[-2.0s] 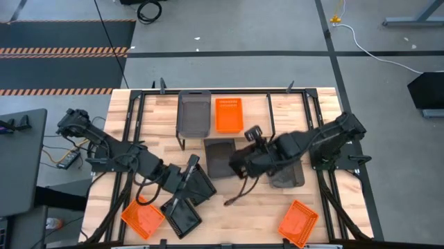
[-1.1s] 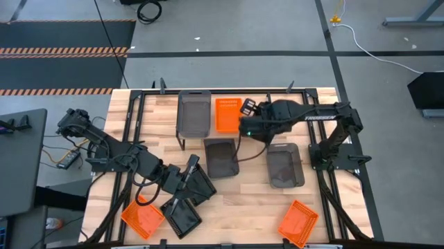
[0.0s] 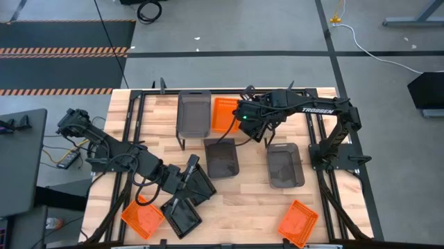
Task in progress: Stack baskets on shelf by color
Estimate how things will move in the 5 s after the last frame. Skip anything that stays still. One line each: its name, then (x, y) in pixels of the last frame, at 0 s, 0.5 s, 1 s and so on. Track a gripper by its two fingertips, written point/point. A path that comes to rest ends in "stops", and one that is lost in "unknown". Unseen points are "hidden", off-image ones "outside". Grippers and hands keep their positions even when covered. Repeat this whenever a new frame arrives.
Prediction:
black slotted basket: (256, 124) (257, 119) (257, 116) stops
robot's left gripper: (209, 198)/(209, 200) (209, 198)/(209, 200) (209, 198)/(209, 200) (209, 198)/(209, 199) (215, 182)/(215, 183) (219, 160)/(219, 161) (219, 163)/(219, 165) (228, 174)/(228, 176) (223, 166)/(223, 170) (221, 176)/(222, 182) (221, 172)/(222, 180)
robot's right gripper: (256, 107)/(254, 105) (257, 105)/(253, 98) (256, 131)/(254, 122) (259, 137)/(258, 128) (253, 135)/(252, 127) (249, 133)/(248, 125) (247, 133)/(246, 125) (261, 147)/(261, 138) (268, 146)/(267, 137) stops

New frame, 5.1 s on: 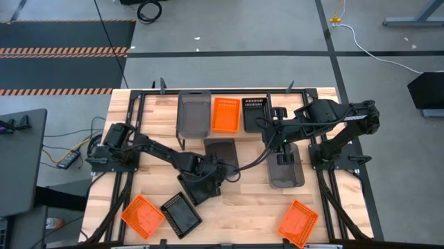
orange slotted basket: (225, 115) (225, 115) (225, 115) (225, 115) (225, 115) (226, 115) (227, 115) (227, 115) (230, 116) (234, 118) (234, 118)
translucent gray basket: (221, 158) (221, 158) (221, 158) (216, 148) (201, 122) (191, 103) (193, 103) (194, 106) (198, 111) (199, 112) (195, 111)
robot's left gripper: (221, 174)/(221, 181) (229, 187)/(229, 188) (230, 195)/(230, 196) (224, 181)/(224, 181) (199, 142)/(199, 142) (198, 125)/(198, 125) (196, 124)/(196, 125) (199, 124)/(199, 127) (199, 134)/(199, 135) (198, 131)/(198, 133) (190, 124)/(191, 129)

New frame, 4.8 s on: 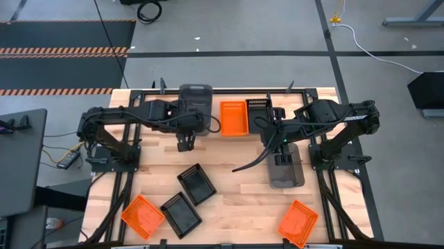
robot's left gripper: (191, 125)/(191, 129) (191, 130)/(191, 134) (192, 137)/(192, 141) (205, 129)/(205, 132) (232, 144)/(232, 147) (237, 147)/(237, 149) (235, 148)/(235, 150) (229, 171)/(228, 172) (217, 153)/(217, 153) (207, 145)/(207, 146) (206, 145)/(206, 146)
robot's right gripper: (265, 147)/(264, 137) (265, 147)/(264, 137) (268, 155)/(267, 146) (272, 167)/(271, 158) (282, 181)/(281, 172) (293, 188)/(292, 180) (291, 193)/(289, 184) (272, 200)/(269, 192) (238, 193)/(234, 185) (217, 207)/(211, 200) (213, 210)/(208, 204)

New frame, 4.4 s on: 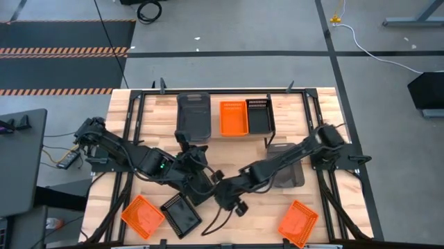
black slotted basket: (197, 185) (197, 184) (197, 184) (196, 183) (196, 181) (202, 178) (223, 167) (238, 146) (253, 125) (261, 112) (260, 112)
robot's right gripper: (220, 204)/(215, 197) (214, 210)/(208, 204) (214, 203)/(212, 200) (211, 204)/(208, 200) (209, 195)/(205, 186) (216, 193)/(216, 192) (233, 183)/(232, 183) (254, 131)/(254, 131) (262, 128)/(262, 128) (265, 132)/(265, 132) (264, 130)/(264, 127)

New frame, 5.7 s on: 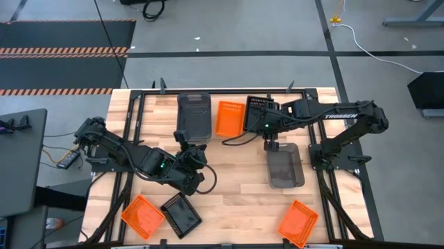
orange slotted basket: (298, 223) (298, 223) (298, 223) (298, 223) (293, 222) (283, 218) (272, 215) (262, 213) (255, 211) stops
robot's left gripper: (205, 145)/(206, 145) (205, 145)/(206, 145) (205, 145)/(206, 146) (206, 154)/(206, 154) (204, 164)/(205, 165) stops
robot's right gripper: (260, 133)/(261, 126) (257, 153)/(257, 147) (285, 183)/(286, 177) (284, 218)/(285, 213) (288, 230)/(290, 226) (268, 227)/(269, 222) (241, 210)/(241, 205) (239, 214)/(236, 208) (251, 220)/(246, 215) (283, 221)/(279, 215) (276, 223)/(272, 217)

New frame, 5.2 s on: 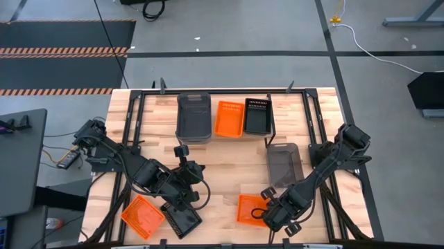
orange slotted basket: (255, 211) (263, 211) (257, 215) (257, 215) (257, 215) (257, 215) (258, 212) (251, 205) (243, 198) (237, 181) (228, 153)
robot's right gripper: (276, 220)/(272, 214) (276, 221)/(273, 215) (268, 226)/(264, 214) (282, 218)/(276, 203) (282, 224)/(273, 210) (280, 221)/(270, 209) (279, 218)/(269, 208) (266, 215)/(259, 203) (252, 214)/(252, 213) (233, 208)/(233, 208) (222, 164)/(222, 164)

